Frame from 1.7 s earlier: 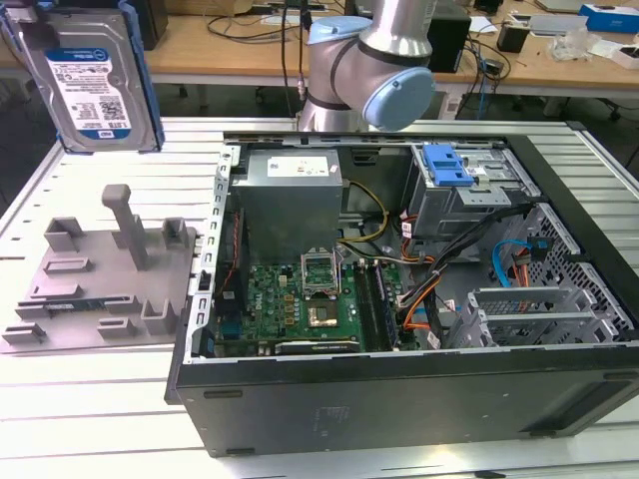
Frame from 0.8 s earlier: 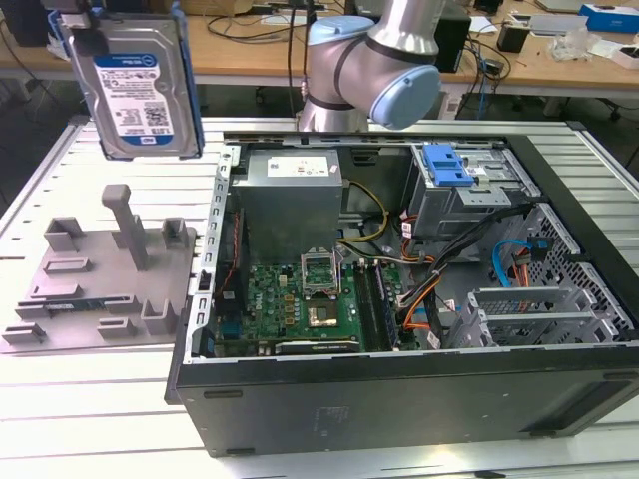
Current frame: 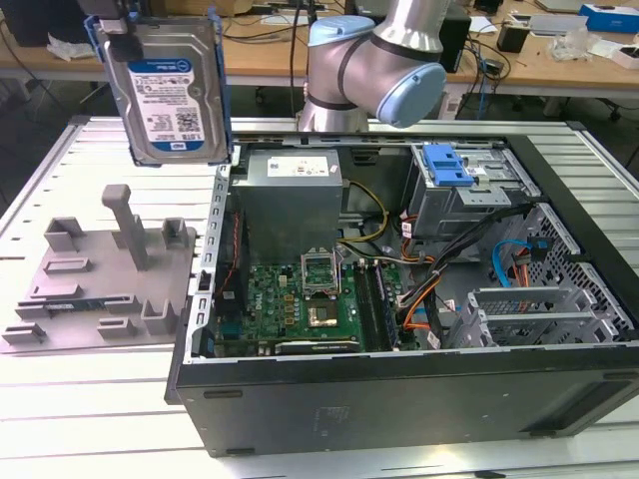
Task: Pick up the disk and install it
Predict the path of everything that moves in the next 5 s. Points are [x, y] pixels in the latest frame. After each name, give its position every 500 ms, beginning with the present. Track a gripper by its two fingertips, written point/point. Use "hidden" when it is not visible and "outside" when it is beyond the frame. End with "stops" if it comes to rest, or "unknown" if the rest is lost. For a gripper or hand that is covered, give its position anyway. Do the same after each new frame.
hard disk in blue caddy: [165, 96] [183, 101] [200, 106] [218, 111] [236, 119] [256, 128] [277, 137] [304, 150] [330, 162] [357, 174] [383, 186]
gripper: [137, 57]/[130, 68] [154, 60]/[149, 71] [170, 64]/[166, 75] [190, 69]/[186, 81] [204, 75]/[202, 88] [222, 83]/[220, 96] [247, 92]/[246, 107] [272, 102]/[273, 117] [296, 112]/[298, 129] [322, 124]/[327, 142] [354, 135]/[361, 154]

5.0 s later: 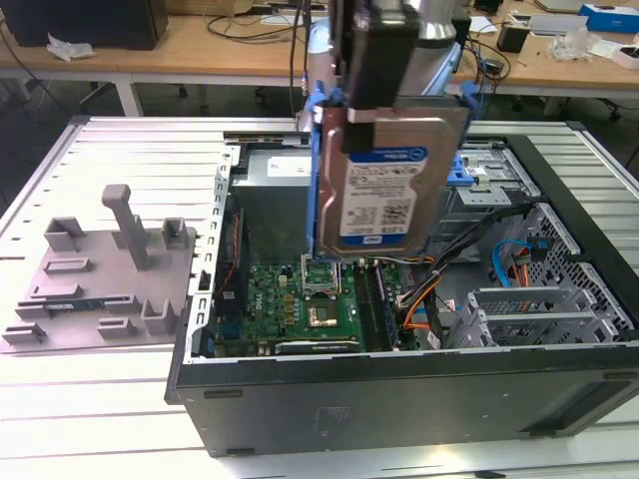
hard disk in blue caddy: [383, 186] [423, 198] [453, 207] [468, 211] [469, 211] [470, 211] [477, 211] [488, 211] [497, 210] [507, 207] [520, 207]
gripper: [354, 135]/[361, 154] [393, 145]/[402, 166] [426, 154]/[438, 176] [434, 156]/[447, 178] [435, 156]/[448, 178] [436, 156]/[449, 178] [439, 156]/[452, 178] [456, 156]/[469, 178] [468, 153]/[482, 175] [475, 152]/[489, 173] [491, 153]/[507, 174]

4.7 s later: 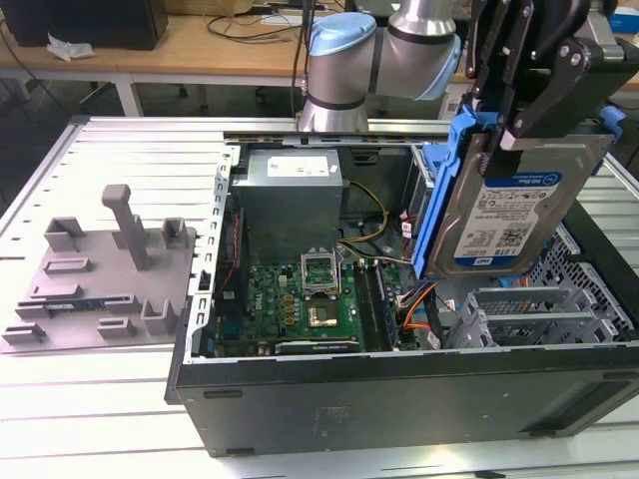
hard disk in blue caddy: [510, 207] [526, 208] [543, 209] [554, 210] [563, 211] [572, 212] [578, 214] [581, 216] stops
gripper: [479, 153]/[494, 174] [501, 154]/[516, 175] [517, 154]/[534, 175] [528, 155]/[546, 176] [538, 156]/[556, 177] [547, 157]/[566, 178] [553, 159]/[571, 180] [556, 161]/[575, 182] stops

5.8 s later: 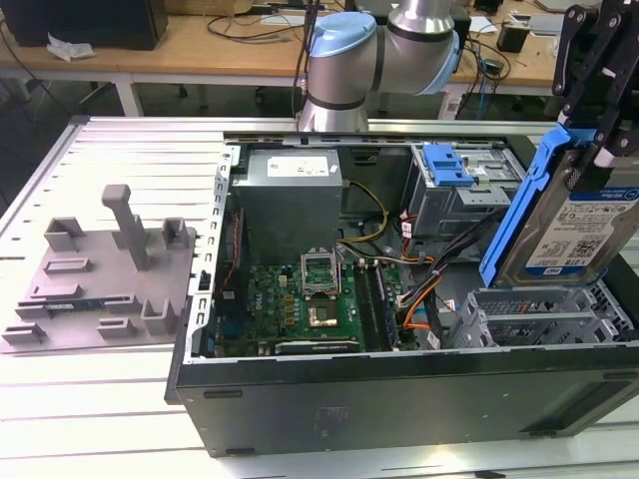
hard disk in blue caddy: [585, 220] [586, 222] [586, 224] [586, 225] [586, 226] [586, 227] [586, 229] [585, 231] [584, 233] [583, 236] [581, 238]
gripper: [562, 164]/[581, 186] [563, 167]/[582, 189] [563, 168]/[582, 190] [563, 169]/[582, 191] [564, 170]/[583, 192] [563, 172]/[582, 194] [563, 174]/[582, 196] [562, 177]/[581, 199] [561, 179]/[580, 201] [560, 181]/[578, 204] [558, 184]/[577, 206]

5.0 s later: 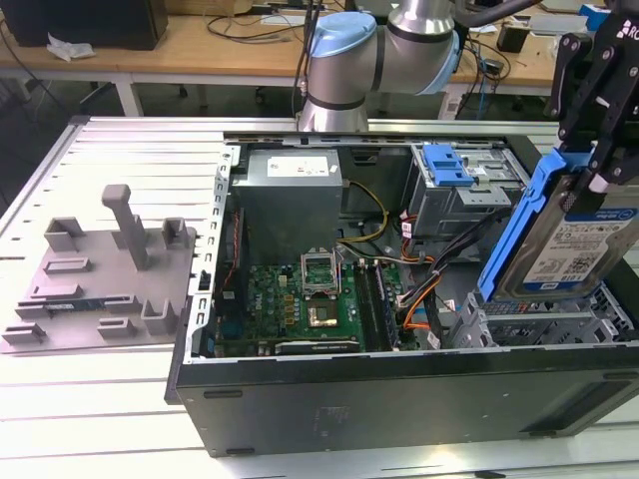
gripper: [558, 184]/[577, 206] [557, 187]/[575, 209] [556, 190]/[574, 212] [556, 192]/[574, 215] [555, 195]/[573, 217] [555, 197]/[572, 219] [554, 199]/[572, 221] [554, 199]/[571, 222] [561, 187]/[580, 209] [563, 184]/[582, 206] [564, 183]/[582, 205]

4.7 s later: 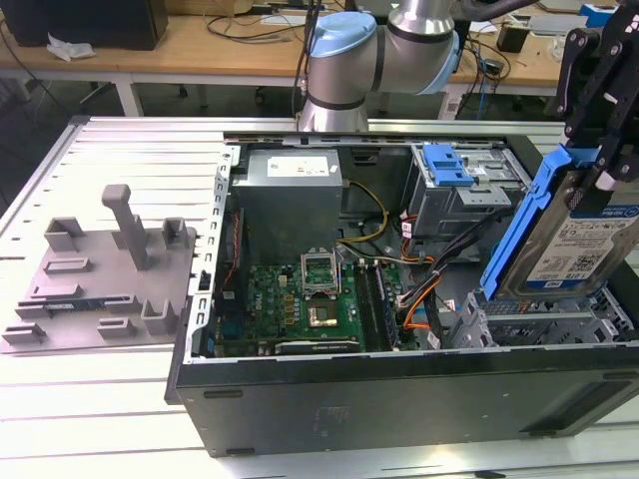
hard disk in blue caddy: [587, 236] [587, 237] [587, 237] [587, 238] [587, 238] [586, 239] [585, 241] [584, 242] [583, 243] [576, 251] [567, 263]
gripper: [564, 183]/[582, 205] [565, 183]/[582, 206] [565, 183]/[582, 206] [564, 184]/[582, 206] [564, 184]/[582, 206] [564, 185]/[582, 208] [563, 187]/[581, 210] [562, 189]/[580, 211] [561, 191]/[579, 213] [560, 192]/[578, 215] [546, 216]/[563, 239]

